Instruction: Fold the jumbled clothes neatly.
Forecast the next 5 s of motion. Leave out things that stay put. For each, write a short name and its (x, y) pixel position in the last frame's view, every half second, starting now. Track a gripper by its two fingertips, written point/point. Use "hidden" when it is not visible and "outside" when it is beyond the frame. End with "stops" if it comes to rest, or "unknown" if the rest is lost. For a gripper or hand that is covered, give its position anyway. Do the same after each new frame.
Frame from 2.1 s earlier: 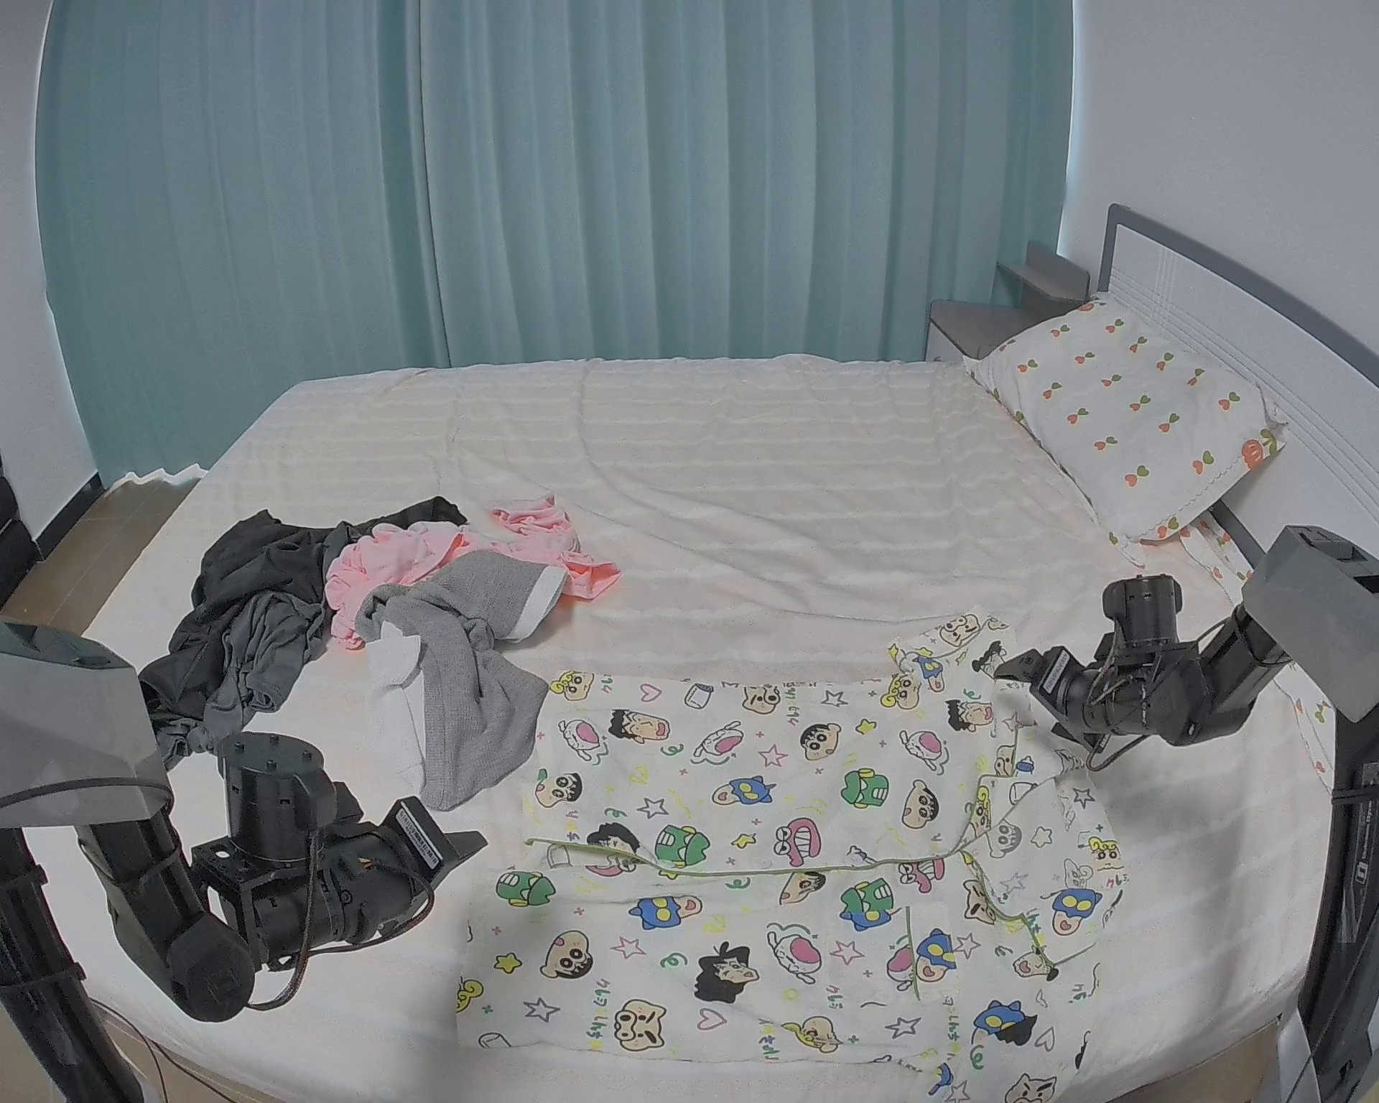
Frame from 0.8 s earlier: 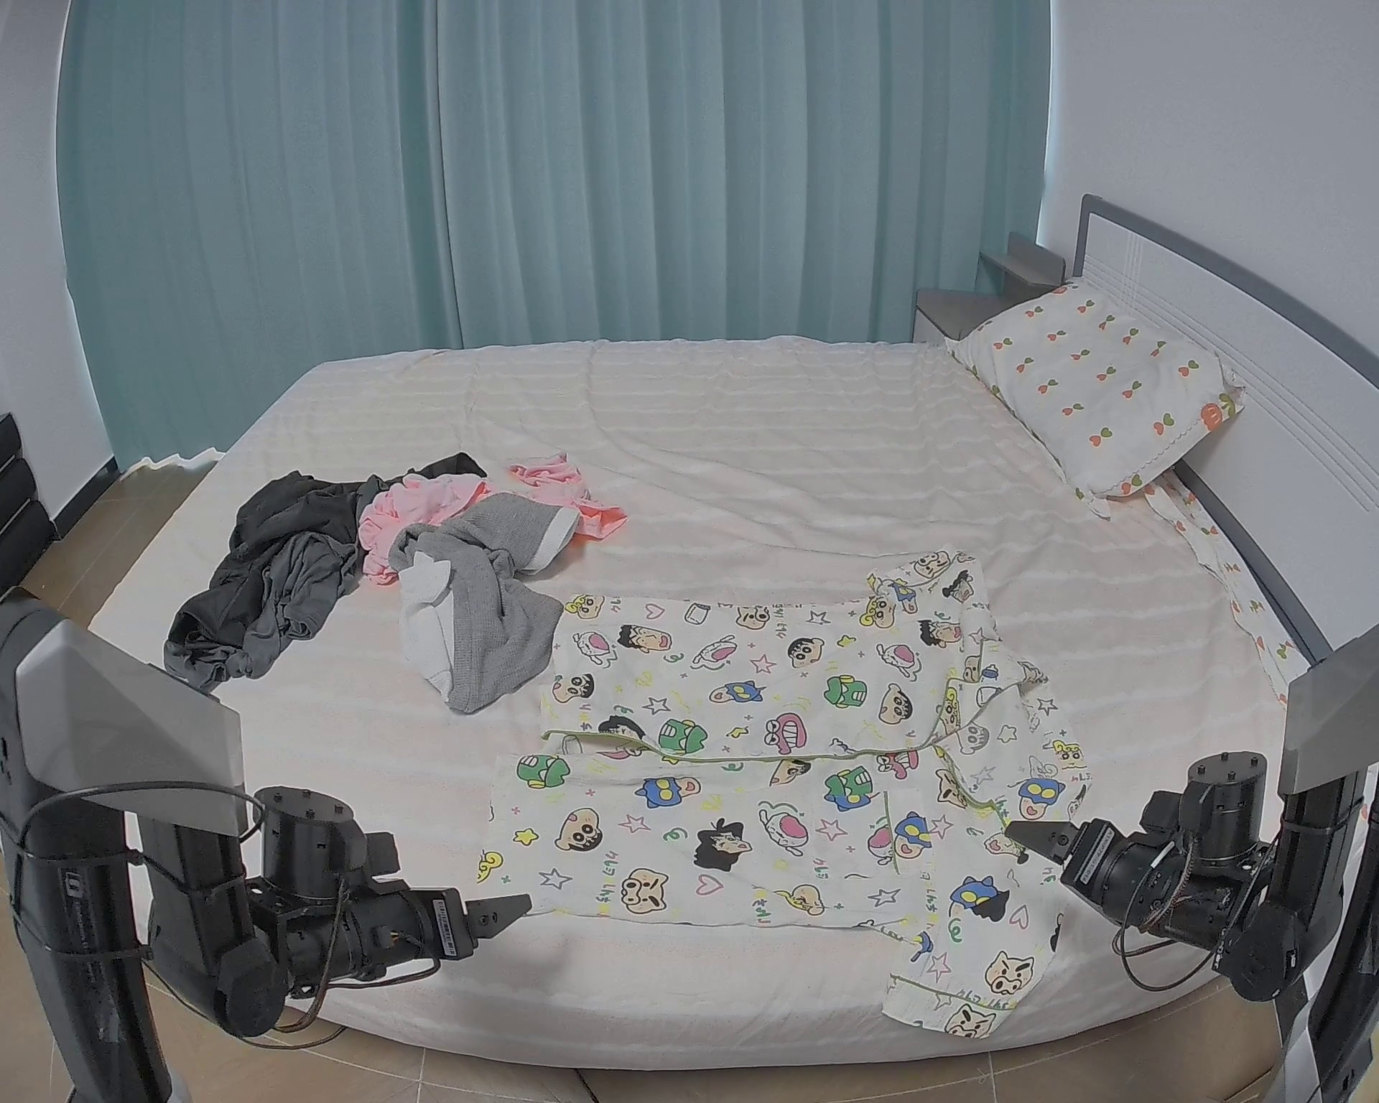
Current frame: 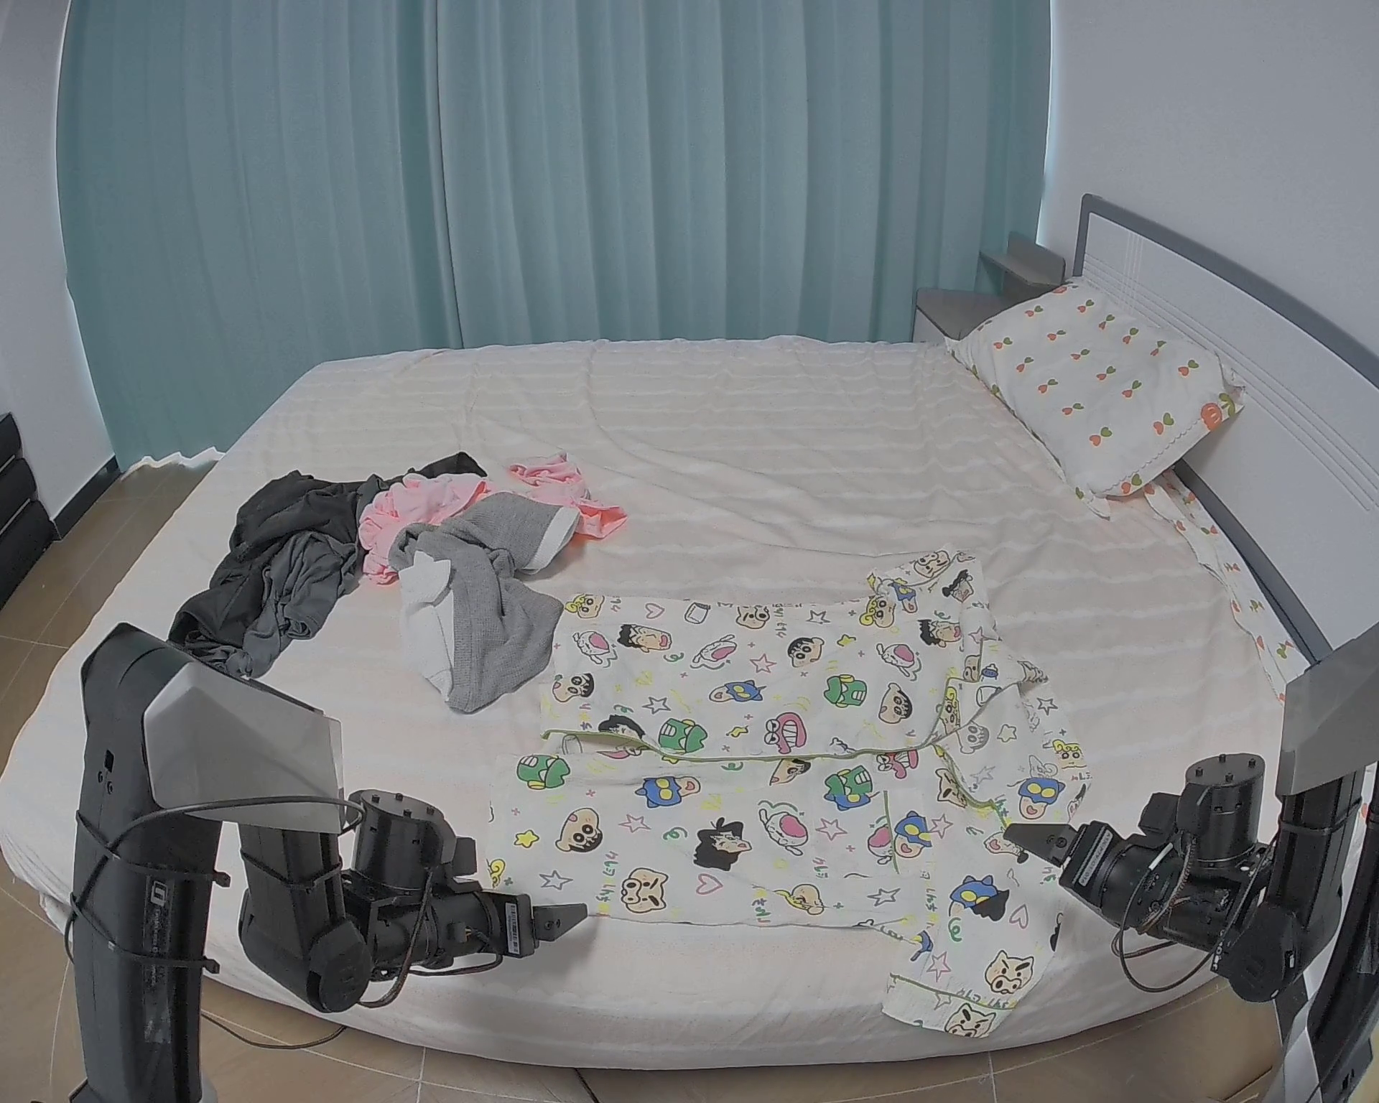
robot's left gripper: (490, 899)/(576, 909) (464, 898)/(550, 911) (471, 879)/(559, 900) (489, 880)/(577, 904) (525, 894)/(530, 896) (509, 886)/(514, 886) (513, 884)/(518, 884) (515, 885)/(519, 885) (515, 886)/(520, 886) (508, 898)/(513, 899) (498, 915)/(503, 916)
robot's right gripper: (1010, 831)/(1066, 875) (1010, 832)/(1066, 876) (1010, 832)/(1066, 877) (1010, 832)/(1066, 877) (1003, 857)/(1062, 895) (1007, 914)/(1077, 924) (1010, 963)/(1077, 940) (974, 995)/(1041, 961) (988, 968)/(1008, 959) (1008, 984)/(1011, 983) (1012, 984)/(1015, 983)

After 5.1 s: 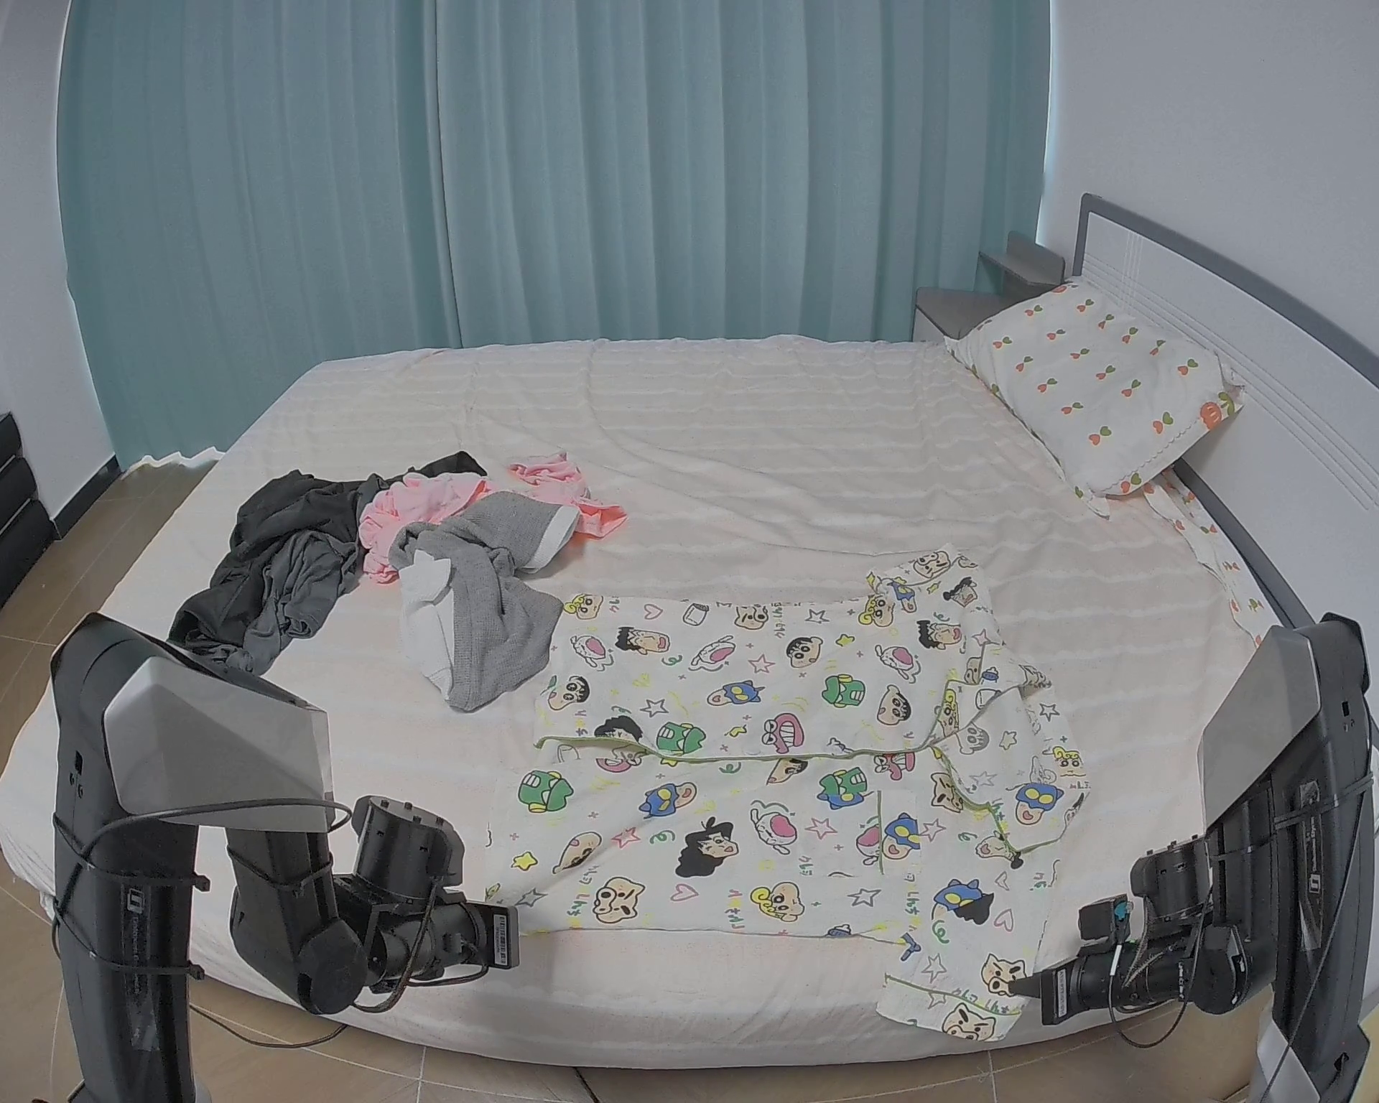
robot's left gripper: (497, 919)/(502, 920) (495, 930)/(500, 931) (497, 918)/(502, 918) (495, 859)/(500, 859) (508, 824)/(513, 824) (509, 827)/(514, 826) (509, 831)/(513, 831) (508, 831)/(513, 831) (501, 844)/(506, 844) (493, 873)/(498, 873) (503, 893)/(508, 893)
robot's right gripper: (1013, 992)/(1016, 991) (1024, 990)/(1027, 988) (1022, 980)/(1025, 979) (1029, 923)/(1032, 922) (1035, 897)/(1039, 896) (992, 964)/(1060, 942) (965, 992)/(1035, 965) (948, 981)/(1016, 953) (997, 984)/(1000, 983) (1003, 972)/(1007, 971) (1007, 996)/(1010, 995)

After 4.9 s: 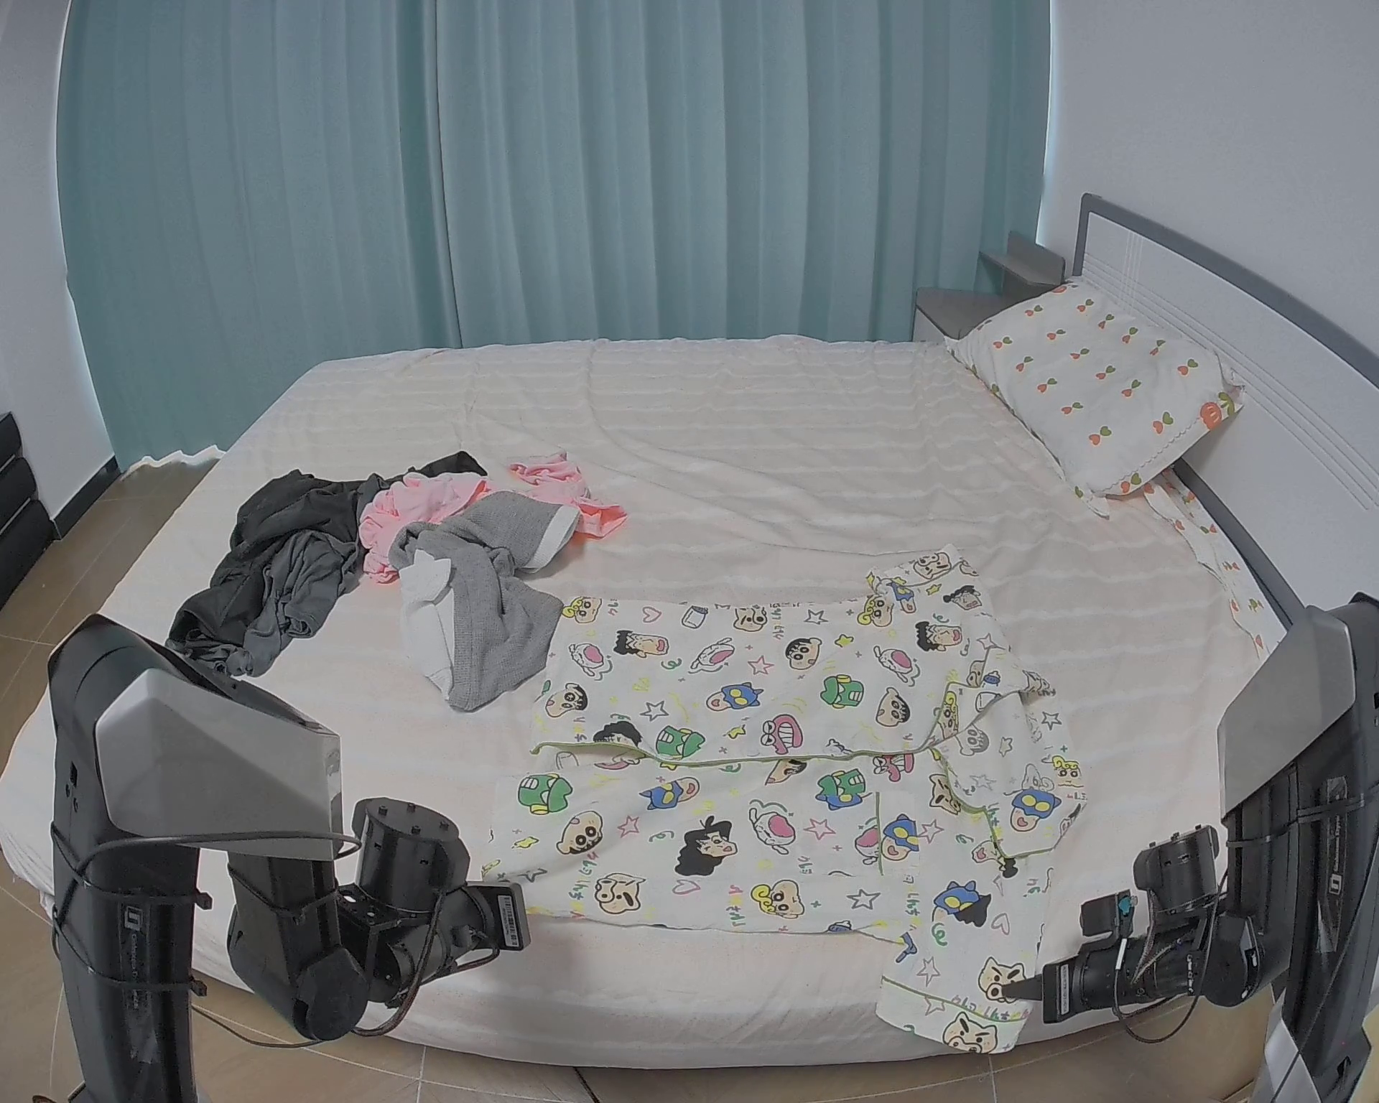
white cartoon-print pajama shirt: (802, 786) (802, 784) (810, 769) (808, 748) (810, 728) (809, 721) (805, 731) (800, 740) (800, 735) stops
robot's left gripper: (500, 888)/(505, 889) (508, 878)/(513, 878) (506, 813)/(512, 813) (505, 800)/(510, 800) (499, 786)/(505, 785) (490, 841)/(496, 841) (485, 892)/(491, 892) (483, 918)/(489, 918) (508, 845)/(515, 844) (507, 800)/(512, 799) (538, 764)/(543, 762)
robot's right gripper: (1007, 996)/(1010, 995) (1005, 971)/(1008, 970) (1011, 894)/(1013, 893) (1018, 797)/(1020, 796) (1043, 736)/(1046, 736) (1073, 721)/(1075, 721) (1085, 742)/(1088, 741) (1092, 755)/(1094, 755) (1084, 721)/(1087, 722) (1068, 679)/(1070, 680) (1047, 673)/(1049, 673)

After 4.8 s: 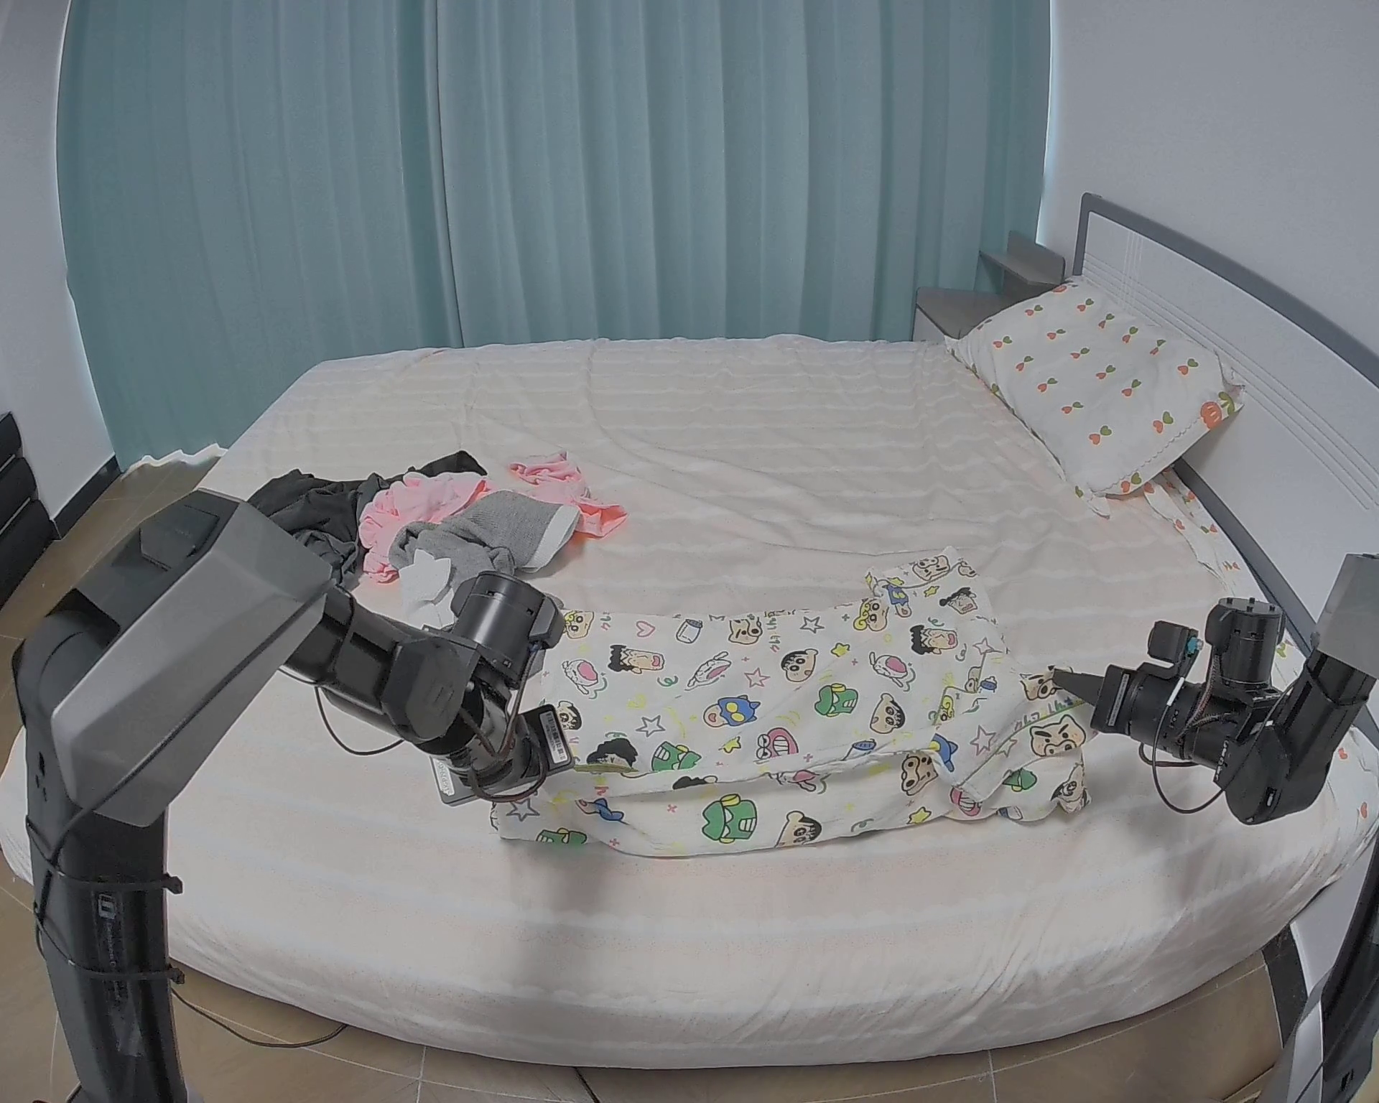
robot's left gripper: (526, 774)/(531, 772) (550, 753)/(556, 751) (498, 760)/(577, 710) (476, 755)/(552, 699) (455, 774)/(530, 709) (417, 861)/(483, 789) (396, 891)/(447, 812) (396, 904)/(447, 827) stops
robot's right gripper: (1054, 677)/(1056, 677) (1040, 669)/(1043, 670) (1039, 666)/(1041, 667) (1025, 678)/(1042, 684) (1050, 627)/(1100, 659) (993, 670)/(1044, 717) (955, 724)/(1011, 775) (978, 750)/(1033, 800) (966, 731)/(1021, 788) (968, 725)/(1022, 783) (995, 760)/(998, 762)

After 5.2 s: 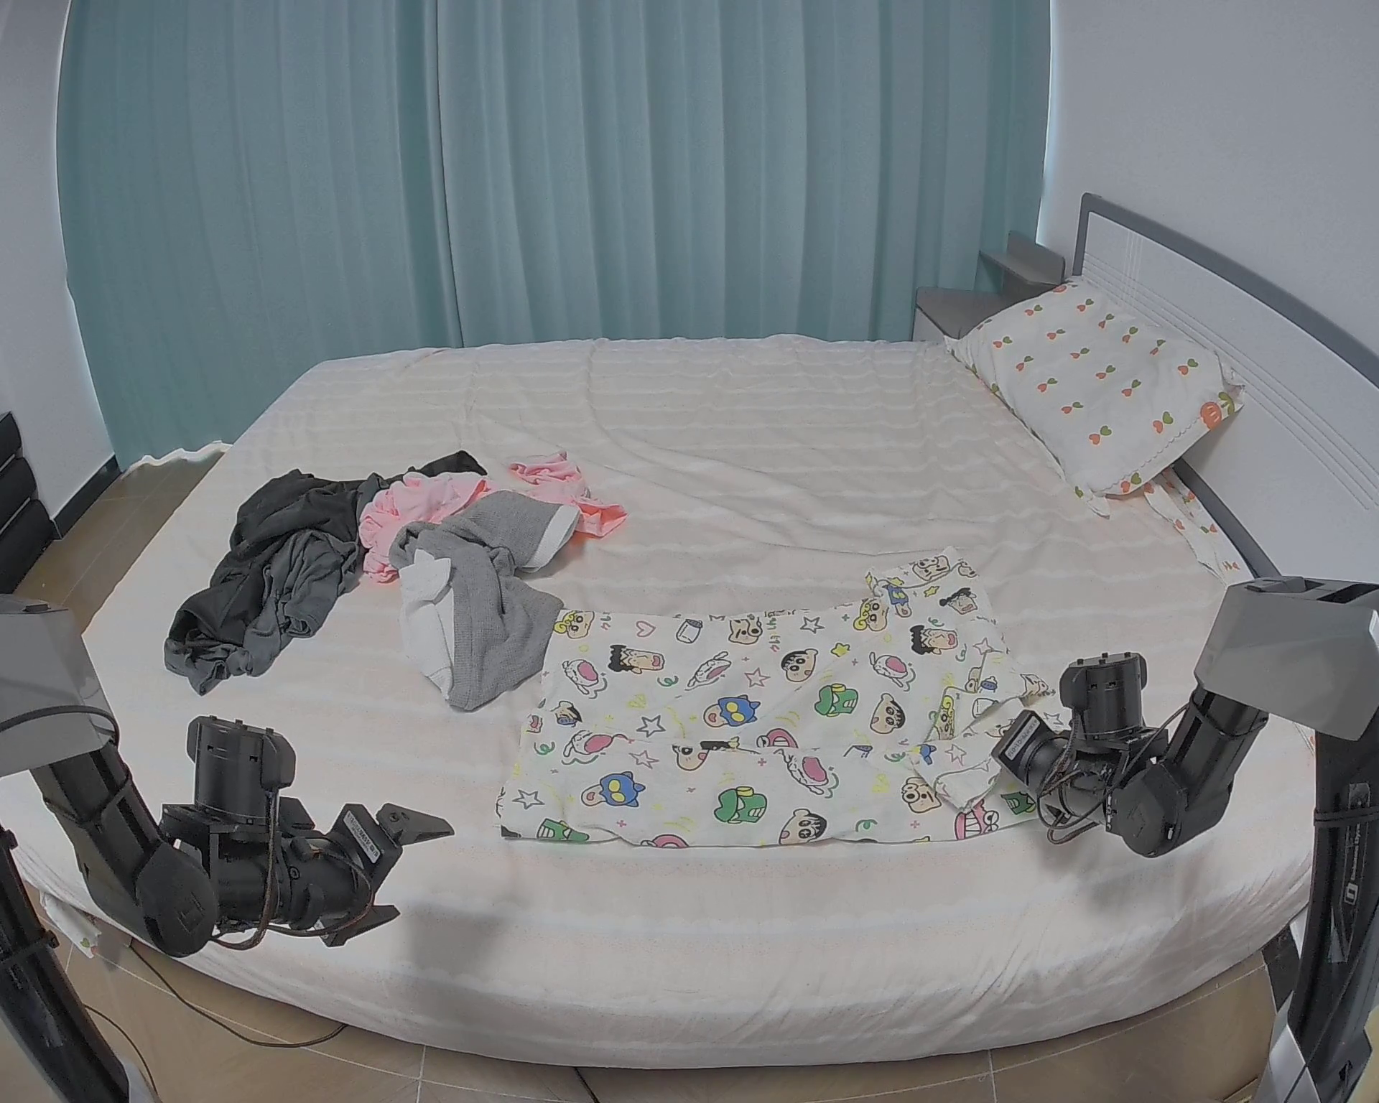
white cartoon-print pajama shirt: (799, 722) (799, 722) (799, 722) (799, 722) (799, 722) (799, 722) (800, 730) (803, 772) (806, 809) (808, 821) (808, 820)
robot's left gripper: (396, 911)/(448, 834) (396, 912)/(449, 835) (396, 912)/(449, 835) (396, 913)/(449, 836) (397, 914)/(450, 838) (396, 915)/(449, 839) (399, 899)/(449, 822) (399, 905)/(450, 830) (405, 893)/(457, 820) (436, 790)/(507, 741) (516, 755)/(589, 713)
robot's right gripper: (1002, 753)/(1004, 756) (1003, 764)/(1005, 767) (972, 765)/(1028, 818) (971, 695)/(1031, 756) (964, 691)/(1023, 747) (986, 730)/(1043, 782) (981, 685)/(1038, 746) (991, 653)/(1051, 712) (991, 653)/(1051, 712) (979, 671)/(1042, 727) (964, 698)/(1030, 750)

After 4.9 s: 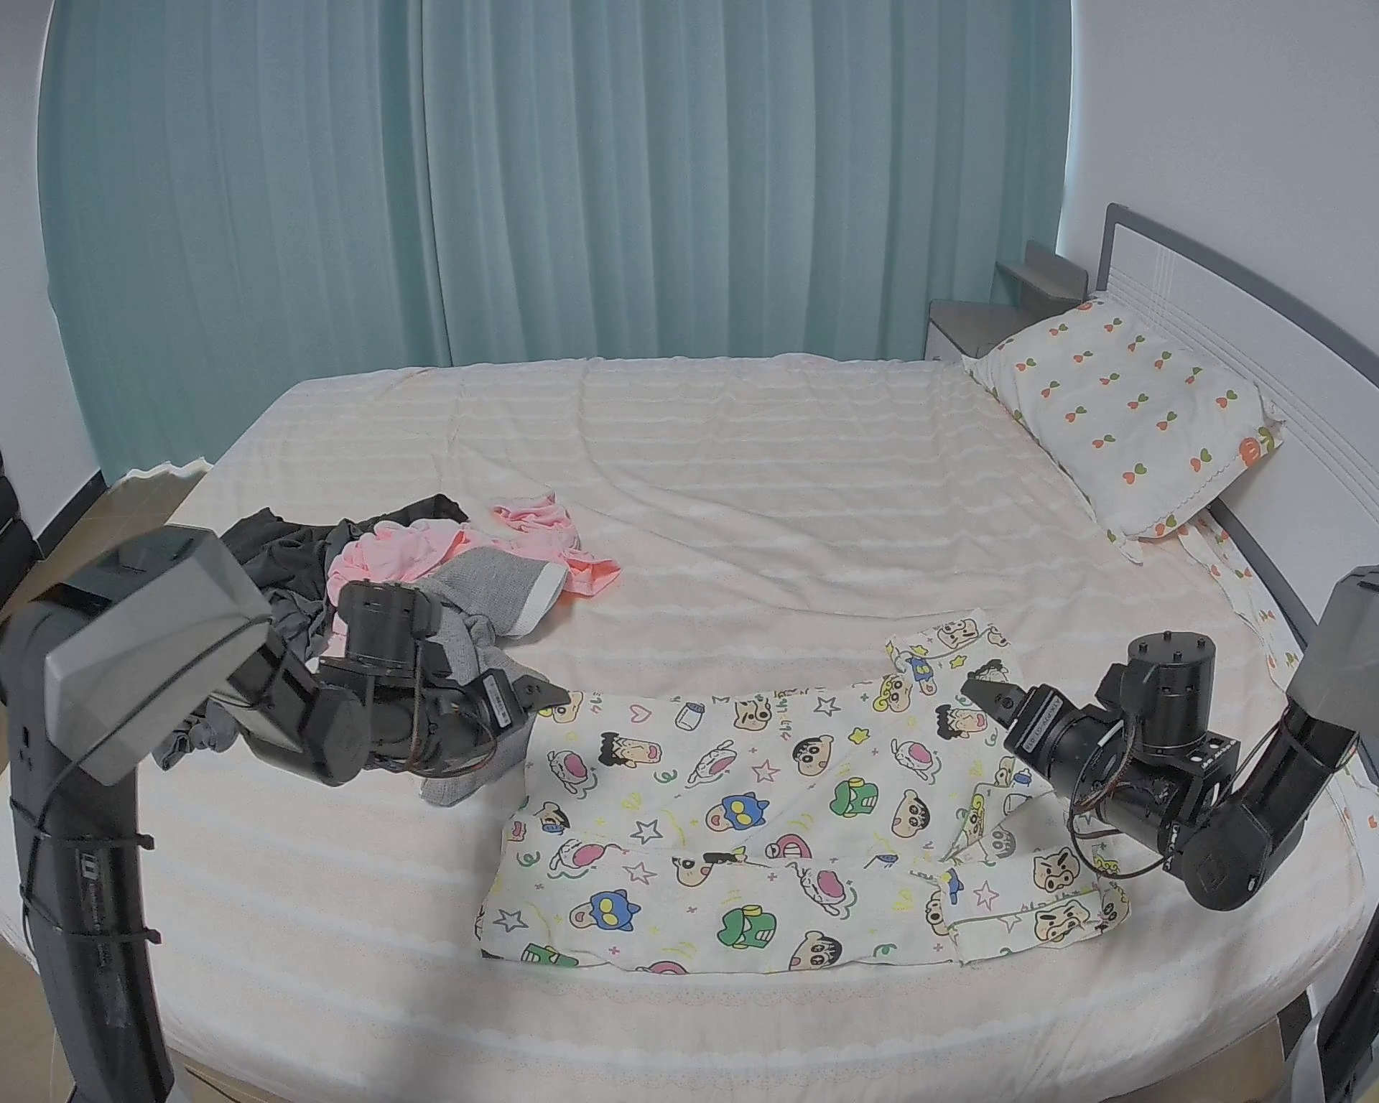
robot's left gripper: (502, 750)/(575, 707) (516, 747)/(589, 708) (525, 757)/(597, 720) (535, 755)/(607, 719) (554, 723)/(558, 721) (559, 719)/(563, 718) (562, 704)/(566, 702) (560, 702)/(564, 700) (554, 705)/(559, 703) (543, 697)/(547, 695) (540, 688)/(544, 686)
robot's right gripper: (967, 691)/(1032, 744) (960, 703)/(1026, 752) (958, 708)/(1025, 756) (958, 710)/(1026, 757) (977, 675)/(1040, 721) (982, 617)/(1044, 657) (973, 635)/(1032, 670) (961, 650)/(1017, 683) (996, 665)/(999, 666) (1008, 644)/(1010, 646) (1019, 643)/(1021, 645)

